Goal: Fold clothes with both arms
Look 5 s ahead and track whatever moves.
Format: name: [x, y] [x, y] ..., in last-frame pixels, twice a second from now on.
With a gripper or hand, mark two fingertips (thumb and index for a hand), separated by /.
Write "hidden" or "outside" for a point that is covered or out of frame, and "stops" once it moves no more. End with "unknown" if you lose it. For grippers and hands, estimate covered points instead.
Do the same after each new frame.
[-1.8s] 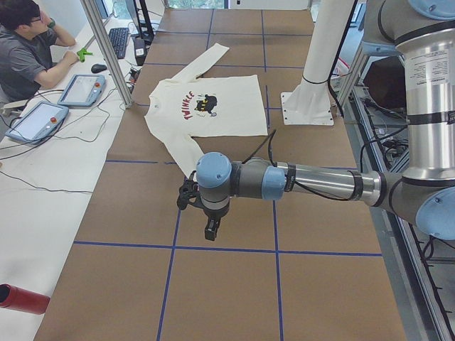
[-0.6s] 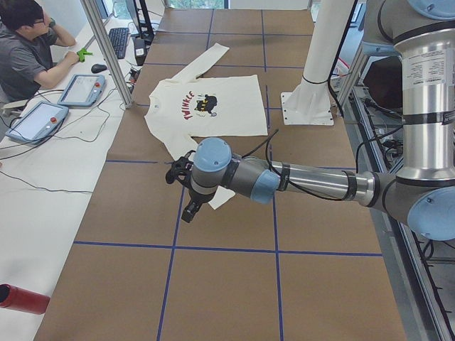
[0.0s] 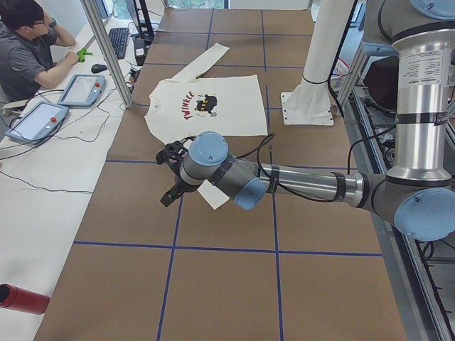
hand on the left: [42, 19]/[38, 12] [43, 21]/[39, 13] [44, 23]/[41, 15] [45, 23]/[42, 16] [46, 23]/[42, 15] [46, 21]/[41, 12] [47, 21]/[41, 11] [47, 27]/[44, 20] [50, 41]/[51, 38] [52, 55]/[58, 56] [51, 54]/[56, 52]
hand on the right: [73, 52]/[79, 55] [73, 52]/[79, 55] [73, 52]/[79, 55] [73, 52]/[79, 55] [73, 52]/[79, 55] [73, 52]/[79, 55] [73, 52]/[79, 55] [73, 52]/[79, 55] [72, 52]/[79, 55] [67, 51]/[73, 54] [53, 49]/[59, 51]
robot's right gripper: [219, 1]/outside [217, 19]/[216, 15] [216, 36]/[216, 31] [218, 44]/[218, 41] [217, 47]/[217, 43] [216, 47]/[216, 45] [214, 45]/[214, 45] [208, 38]/[208, 38] [192, 43]/[192, 43] [173, 63]/[174, 63] [178, 94]/[178, 94]

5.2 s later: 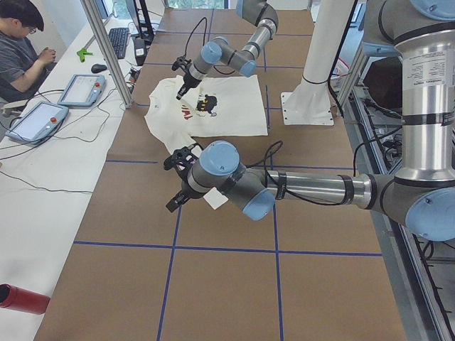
hand on the right: [48, 48]/[55, 50] [49, 49]/[56, 50] [51, 49]/[57, 50] [52, 50]/[58, 51] [52, 50]/[58, 51] [53, 50]/[59, 51] [55, 52]/[61, 52] stops
robot's left gripper: [173, 206]/[193, 190] [173, 207]/[193, 190] [172, 206]/[191, 189] [167, 198]/[186, 181] [178, 194]/[192, 175] [200, 196]/[212, 179] [214, 195]/[227, 181] [220, 197]/[234, 185] [223, 200]/[234, 189] [223, 200]/[235, 190] [226, 197]/[229, 194]
robot's right gripper: [178, 99]/[178, 99] [178, 103]/[179, 102] [174, 97]/[180, 88] [170, 64]/[174, 54] [188, 31]/[187, 23] [206, 16]/[202, 10] [215, 16]/[211, 9] stops

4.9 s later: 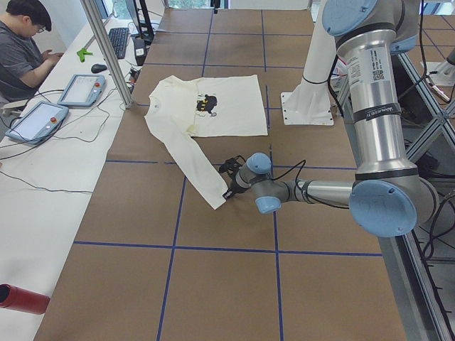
cream long-sleeve shirt with cat print: [201, 119] [201, 117] [201, 115] [202, 112] [204, 109] stops
hand on the left: [48, 53]/[53, 50] [48, 53]/[53, 50] [49, 54]/[53, 52] [51, 57]/[56, 55] [53, 60]/[59, 58] [48, 57]/[51, 55] [41, 53]/[40, 49] [34, 48]/[31, 44] outside outside outside
hand on the right: [57, 53]/[63, 53] [56, 53]/[62, 53] [56, 54]/[61, 54] [55, 60]/[60, 59] [55, 65]/[59, 63] outside outside outside outside outside outside
robot's left gripper: [224, 199]/[231, 193] [225, 192]/[226, 192] [196, 169]/[196, 168] [177, 127]/[177, 126] [170, 90]/[171, 89] [188, 77]/[189, 77] [196, 76]/[196, 76] [193, 76]/[198, 68] [185, 84]/[193, 74] [179, 104]/[192, 95] [179, 119]/[192, 109]
robot's right gripper: [216, 15]/[212, 9] [216, 15]/[212, 9] [216, 15]/[212, 9] [216, 15]/[212, 9] [216, 15]/[212, 8] [215, 13]/[212, 7] [215, 13]/[212, 7] [215, 13]/[211, 7] [209, 18]/[207, 12] [203, 43]/[202, 36] [197, 70]/[197, 61]

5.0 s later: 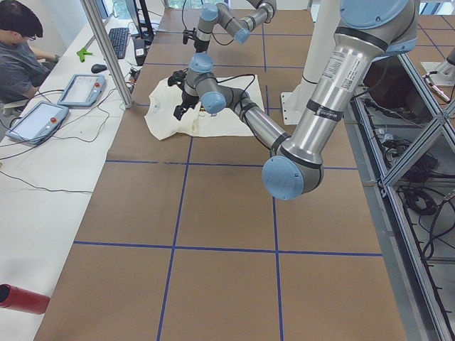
robot's left gripper: [179, 119]/[192, 109] [181, 118]/[191, 106] [181, 114]/[192, 101] [181, 113]/[193, 100] [181, 113]/[193, 100] [181, 113]/[193, 100] [181, 113]/[193, 100] [181, 113]/[193, 100] [181, 112]/[193, 99] [190, 110]/[199, 95] [222, 107]/[226, 90]
robot's right gripper: [197, 71]/[197, 62] [194, 78]/[194, 68] [192, 85]/[193, 76] [197, 92]/[196, 83] [200, 91]/[197, 83] [201, 90]/[198, 82] [202, 90]/[199, 83] [196, 81]/[193, 75] [195, 74]/[193, 67] [210, 62]/[212, 56] [229, 60]/[234, 59]

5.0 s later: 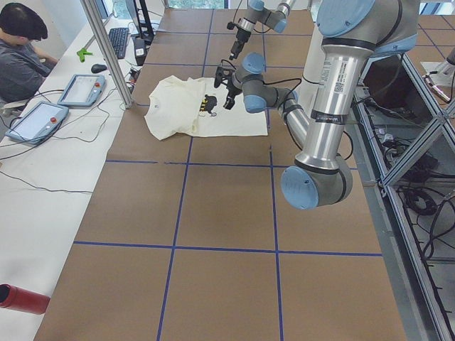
robot's left gripper: [224, 107]/[227, 90] [248, 114]/[245, 100] [259, 124]/[256, 114] [263, 129]/[260, 120] [263, 135]/[260, 125] [264, 137]/[262, 128] [265, 137]/[262, 129] [264, 135]/[263, 130] stops
robot's right gripper: [230, 61]/[234, 59] [236, 64]/[241, 64] [237, 63]/[243, 64] stops

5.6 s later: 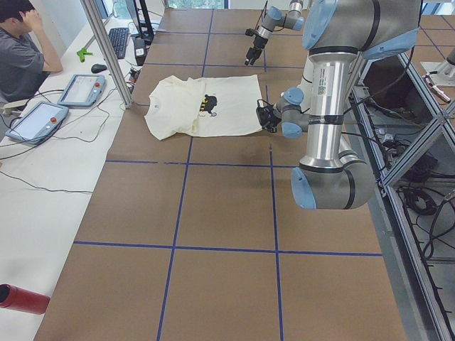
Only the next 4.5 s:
cream long-sleeve shirt with cat print: [205, 107] [205, 107] [205, 107] [205, 106] [204, 106] [205, 105] [210, 105] [215, 105] [212, 106] [207, 107]
hand on the right: [23, 21]/[20, 12] [29, 24]/[25, 15] [33, 22]/[29, 13] [31, 13]/[28, 5] [23, 19]/[21, 10] [18, 24]/[15, 14] [17, 24]/[14, 15] [16, 25]/[14, 15] [19, 26]/[15, 17] [21, 26]/[18, 18]
robot's left gripper: [263, 128]/[263, 128] [262, 127]/[262, 126] [262, 125]/[262, 125] [262, 125]/[262, 125] [262, 125]/[262, 125] [264, 114]/[264, 114] [272, 85]/[272, 85] [258, 83]/[258, 82] [227, 94]/[227, 94] [205, 113]/[205, 112]
robot's right gripper: [246, 66]/[251, 65] [252, 71]/[256, 70] [253, 76]/[257, 75] [253, 78]/[256, 76] [254, 77]/[254, 77] [252, 71]/[252, 71] [259, 47]/[259, 47] [253, 42]/[253, 42] [218, 52]/[219, 52] [195, 56]/[196, 56]

